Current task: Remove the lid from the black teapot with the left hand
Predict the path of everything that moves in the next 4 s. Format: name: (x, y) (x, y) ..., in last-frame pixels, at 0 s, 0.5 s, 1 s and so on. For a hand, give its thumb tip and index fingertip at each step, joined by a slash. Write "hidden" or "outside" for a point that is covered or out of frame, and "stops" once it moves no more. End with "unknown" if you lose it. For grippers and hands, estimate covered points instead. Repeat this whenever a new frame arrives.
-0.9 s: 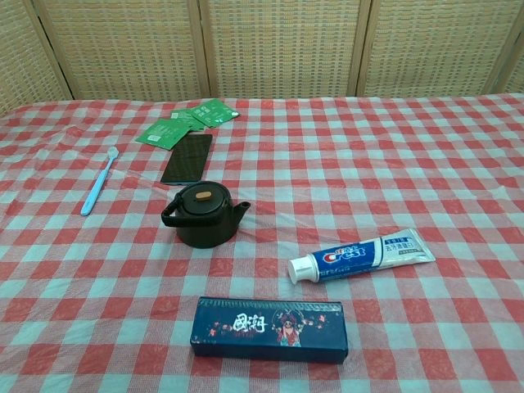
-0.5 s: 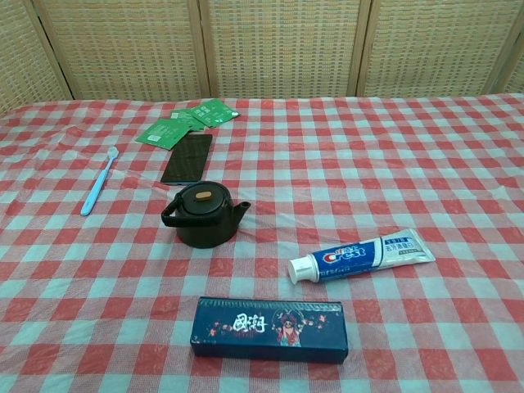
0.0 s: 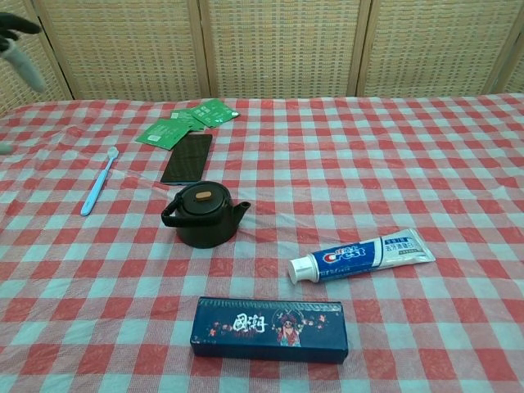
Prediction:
black teapot lid with wooden knob: (203, 198) (203, 198) (203, 198) (203, 198) (202, 200) (201, 201) (173, 160) (133, 173) (141, 196)
left robot hand: (11, 150)/(42, 88) (141, 172)/(156, 148) (188, 192)/(198, 177) (198, 199)/(207, 187) (200, 200)/(205, 192) (200, 200)/(203, 192) (170, 157)/(174, 150) (130, 170)/(134, 164) (131, 193)/(144, 141)

